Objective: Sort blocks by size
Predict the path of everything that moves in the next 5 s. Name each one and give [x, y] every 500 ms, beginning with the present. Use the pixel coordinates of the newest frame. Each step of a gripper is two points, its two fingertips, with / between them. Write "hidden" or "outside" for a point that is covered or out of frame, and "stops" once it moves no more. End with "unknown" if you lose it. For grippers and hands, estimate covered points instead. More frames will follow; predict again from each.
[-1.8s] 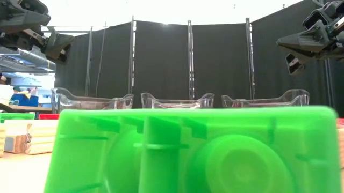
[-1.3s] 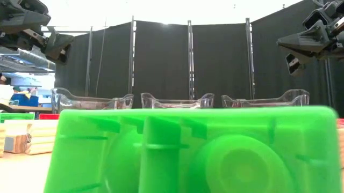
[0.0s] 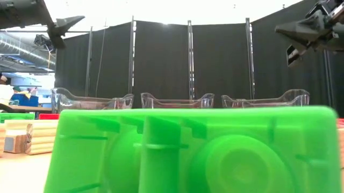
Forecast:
small blue block: hidden hidden hidden hidden hidden hidden hidden [218, 87] [200, 76] hidden hidden
robot's left gripper: [85, 16]/outside [85, 21]/[81, 1] stops
robot's right gripper: [274, 31]/[273, 33] [273, 46]/[272, 47] [269, 56]/[269, 57] outside [249, 62]/[246, 63] [246, 101]/[236, 98] [256, 134]/[248, 130] [241, 119]/[238, 118] [188, 68]/[191, 67] [187, 83]/[194, 82] [188, 38]/[191, 51]

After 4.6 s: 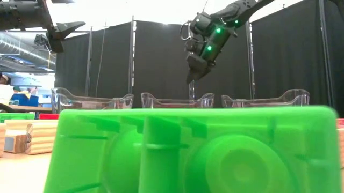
robot's right gripper: [186, 82]/[194, 80] [207, 14]/[206, 37] outside outside outside outside [276, 81]/[282, 81] [260, 90]/[270, 89] [230, 68]/[239, 81] [255, 102]/[243, 107] [271, 144]/[260, 139]

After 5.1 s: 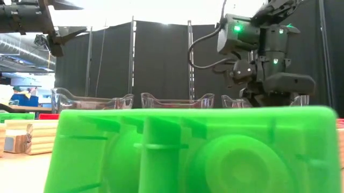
orange block: hidden hidden [195, 88] [189, 111] hidden hidden hidden hidden hidden hidden hidden
orange block: hidden hidden hidden hidden hidden hidden hidden hidden [264, 109] [224, 85] hidden
robot's left gripper: [87, 27]/[84, 8] [87, 28]/[84, 9] [88, 31]/[86, 12] stops
robot's right gripper: [268, 142]/[262, 139] [201, 83]/[203, 84] [188, 83]/[193, 84] [179, 57]/[185, 68] [284, 76]/[265, 85] [305, 111]/[270, 111] [326, 130]/[286, 128] [307, 131]/[294, 130] [274, 117]/[273, 117] [223, 84]/[223, 84] [192, 71]/[192, 71]

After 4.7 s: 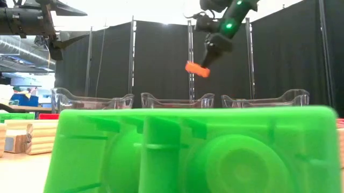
robot's right gripper: [200, 68]/[200, 68] [187, 78]/[188, 78] [183, 66]/[185, 66] [293, 12]/[280, 30] outside outside outside outside outside outside outside

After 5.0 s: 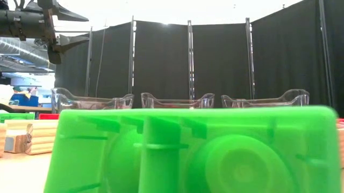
green plastic block: hidden hidden hidden hidden hidden hidden hidden hidden hidden [281, 81] [228, 75]
robot's right gripper: outside outside [296, 80]/[300, 80] [254, 85]/[259, 86] [249, 53]/[256, 67] outside outside outside outside [287, 89]/[299, 91] [188, 62]/[193, 68]

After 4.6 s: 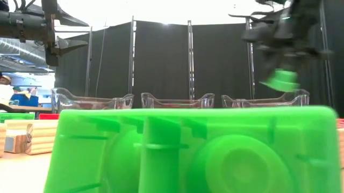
green plastic block: [281, 81] [215, 74] [148, 67] [115, 84] [106, 110] hidden hidden hidden hidden hidden hidden
robot's right gripper: [263, 83]/[274, 86] [174, 60]/[180, 67] [129, 51]/[134, 57] [108, 68]/[114, 75] [118, 52]/[124, 60] [132, 51]/[136, 55] [245, 11]/[240, 24] outside outside outside outside

